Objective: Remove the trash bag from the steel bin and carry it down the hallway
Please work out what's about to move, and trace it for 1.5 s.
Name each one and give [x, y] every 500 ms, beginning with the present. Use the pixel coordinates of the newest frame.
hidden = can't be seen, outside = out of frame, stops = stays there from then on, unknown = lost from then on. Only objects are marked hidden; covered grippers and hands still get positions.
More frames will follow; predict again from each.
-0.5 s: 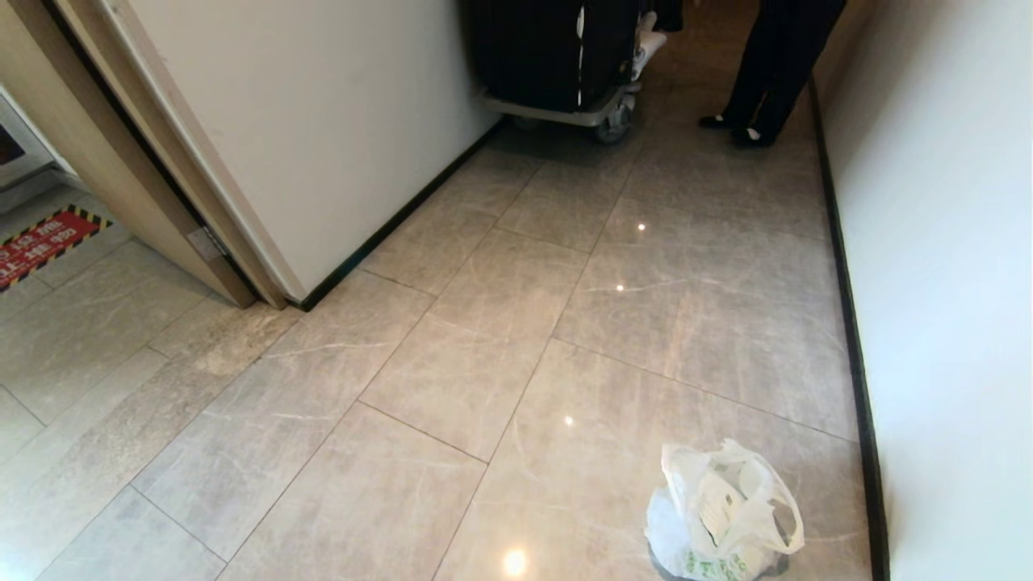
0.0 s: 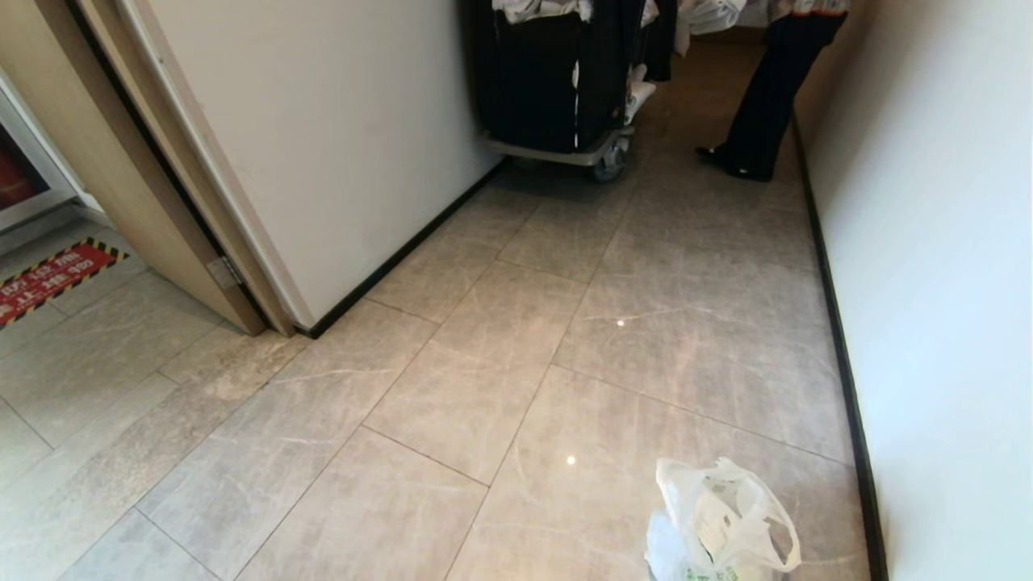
folded white towels: [712, 6] [712, 37] [703, 54] [694, 71]

